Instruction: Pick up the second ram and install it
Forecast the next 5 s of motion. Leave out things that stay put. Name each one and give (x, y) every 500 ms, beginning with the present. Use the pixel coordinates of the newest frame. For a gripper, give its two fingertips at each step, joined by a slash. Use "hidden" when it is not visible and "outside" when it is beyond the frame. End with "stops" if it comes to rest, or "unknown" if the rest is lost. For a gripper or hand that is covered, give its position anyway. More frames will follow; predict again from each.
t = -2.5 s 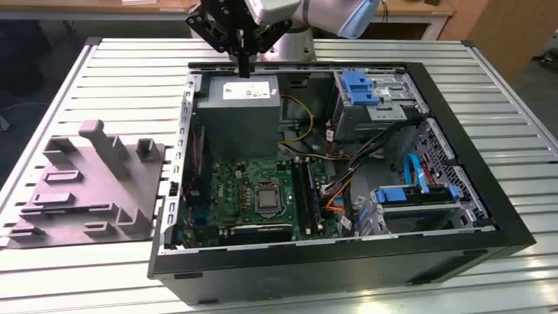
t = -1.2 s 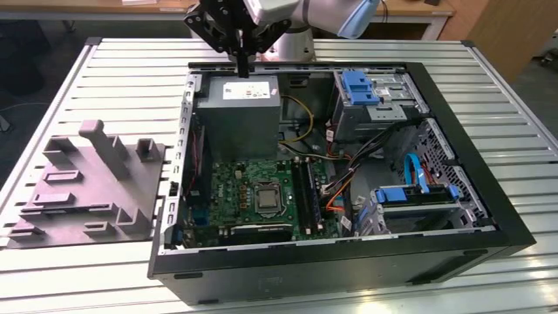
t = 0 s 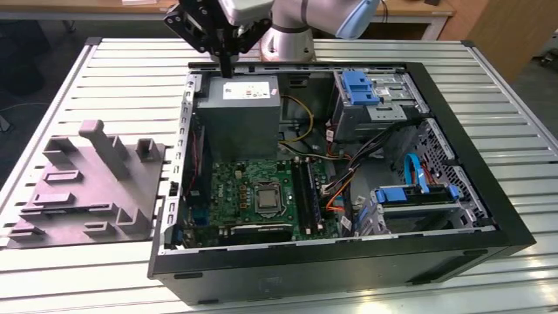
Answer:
gripper: (229, 80)/(229, 80) (221, 81)/(221, 81) (213, 81)/(213, 81) (205, 81)/(205, 81) (198, 81)/(198, 81) (190, 82)/(190, 82) (182, 82)/(182, 82) (173, 82)/(173, 82) (163, 83)/(163, 83) (152, 83)/(151, 83) (139, 84)/(139, 84)

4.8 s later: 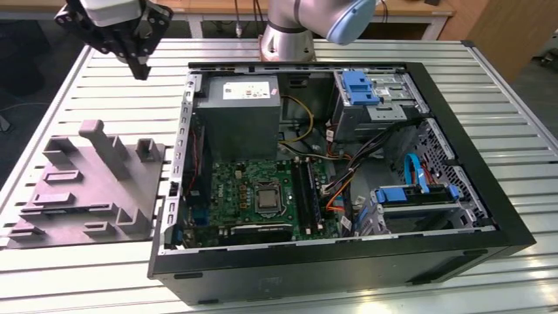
gripper: (144, 83)/(144, 83) (133, 84)/(132, 84) (121, 84)/(120, 84) (109, 85)/(109, 85) (97, 85)/(97, 85) (83, 86)/(82, 86) (70, 87)/(70, 87) (58, 88)/(58, 88) (45, 88)/(45, 88) (37, 90)/(36, 90) (33, 92)/(33, 92)

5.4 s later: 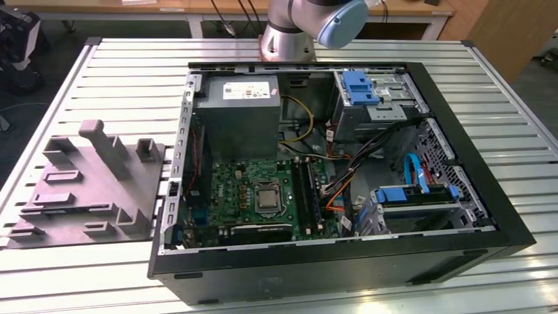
gripper: (33, 92)/(32, 92) (30, 97)/(30, 97) (27, 108)/(27, 108) (26, 118)/(26, 118) (26, 127)/(26, 127) (27, 136)/(27, 136) (28, 145)/(28, 145) (30, 152)/(30, 152) (33, 159)/(33, 159) (36, 165)/(35, 165) (38, 171)/(38, 171)

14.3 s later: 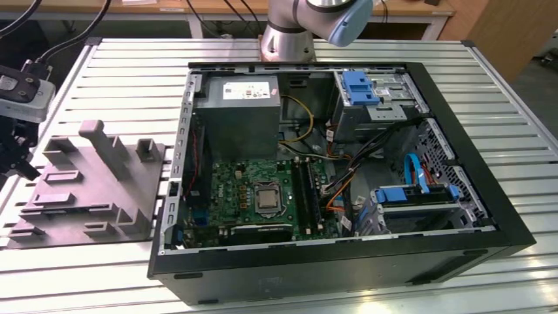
gripper: (36, 184)/(36, 184) (36, 185)/(36, 185) (36, 185)/(35, 185) (35, 186)/(35, 186) (35, 186)/(35, 186) (37, 186)/(37, 186) (40, 188)/(40, 188) (41, 189)/(41, 190) (42, 190)/(41, 190) (44, 191)/(44, 192) (47, 194)/(47, 194)

